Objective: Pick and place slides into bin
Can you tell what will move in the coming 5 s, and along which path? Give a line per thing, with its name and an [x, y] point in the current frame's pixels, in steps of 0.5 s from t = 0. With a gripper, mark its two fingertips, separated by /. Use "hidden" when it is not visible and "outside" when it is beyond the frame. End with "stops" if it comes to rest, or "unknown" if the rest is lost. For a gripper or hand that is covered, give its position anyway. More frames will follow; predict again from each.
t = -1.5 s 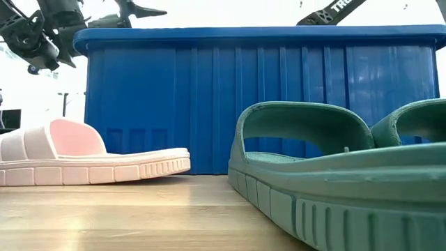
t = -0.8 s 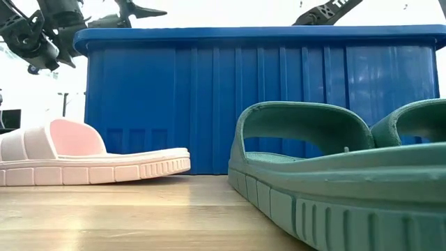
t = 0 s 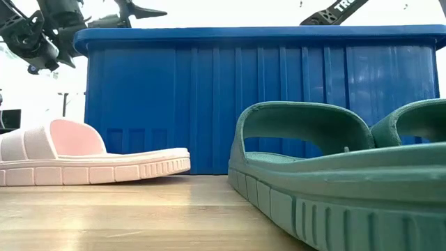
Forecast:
right gripper: [272, 115]/[261, 115] [274, 101]/[263, 101] [275, 87]/[265, 87] [282, 94]/[272, 94] [285, 115]/[274, 115] [284, 123]/[274, 123] [276, 130]/[266, 130] [268, 136]/[258, 136] [263, 139]/[249, 139] [263, 139]/[240, 139] [257, 87]/[235, 87]

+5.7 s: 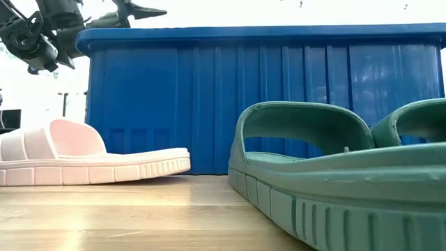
green slide sandal: [341, 180] [341, 180] [341, 180] [341, 180] [341, 180] [341, 180] [341, 180] [337, 180] [329, 162] [296, 88] [267, 27]
right gripper: outside outside outside outside outside [302, 73]/[301, 56] [306, 113]/[286, 107] [295, 121]/[278, 116] [286, 148]/[279, 127] outside outside

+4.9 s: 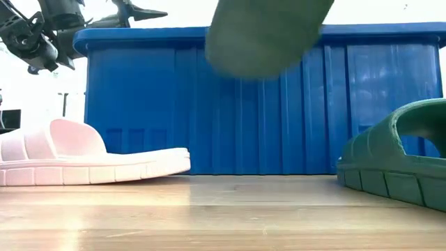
green slide sandal: [269, 29] [261, 20] [254, 10] [254, 39] hidden hidden hidden hidden hidden hidden hidden
left gripper: [168, 13]/[168, 15] [155, 7]/[156, 8] [143, 0]/[145, 1] [132, 0]/[137, 4] [135, 0]/[137, 14] [139, 0]/[141, 20] stops
right gripper: outside outside outside [259, 38]/[247, 38] [254, 73]/[242, 73] [244, 112]/[232, 112] [244, 124]/[232, 124] [244, 131]/[232, 131] [247, 134]/[230, 134] [249, 134]/[226, 134] [252, 98]/[230, 98]

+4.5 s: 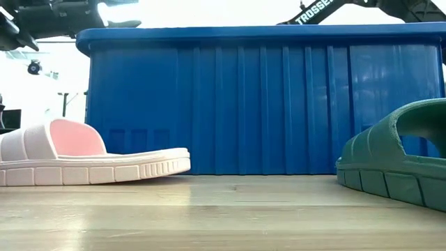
green slide sandal: [404, 158] [404, 158] [404, 158] [404, 158] [404, 158] [404, 158] [404, 158] [404, 158] [404, 158] [404, 149] [343, 20]
left gripper: [139, 1]/[141, 22] [138, 2]/[142, 23] [138, 3]/[142, 24] [144, 13]/[144, 15] [153, 16]/[153, 17] [158, 26]/[158, 27] [157, 18]/[157, 19] stops
right gripper: [249, 134]/[226, 134] [252, 98]/[230, 98] [254, 63]/[233, 63] outside outside outside outside [445, 95]/[434, 89] [445, 136]/[418, 117] [436, 138]/[420, 112] outside

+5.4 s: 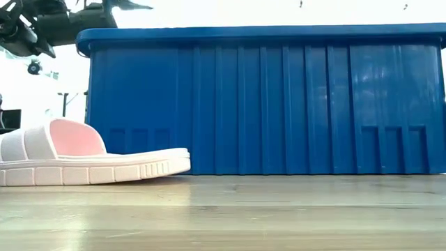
left gripper: [153, 8]/[153, 9] [142, 5]/[142, 7] [133, 3]/[133, 5] outside outside [88, 0]/[89, 2] [88, 0]/[88, 2] [87, 0]/[88, 2] [87, 0]/[88, 2] [87, 2]/[88, 4] [87, 5]/[87, 7]
right gripper: outside outside [236, 20]/[225, 20] [211, 66]/[201, 66] [192, 98]/[181, 98] [195, 122]/[185, 122] [202, 131]/[191, 131] [207, 136]/[194, 136] [204, 129]/[186, 126] [188, 99]/[173, 90] [172, 51]/[161, 37]

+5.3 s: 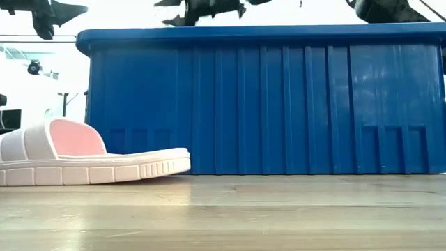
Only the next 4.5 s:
left gripper: [87, 8]/[87, 10] [89, 5]/[87, 15] [92, 4]/[90, 11] outside outside [33, 3]/[33, 5] outside outside outside outside

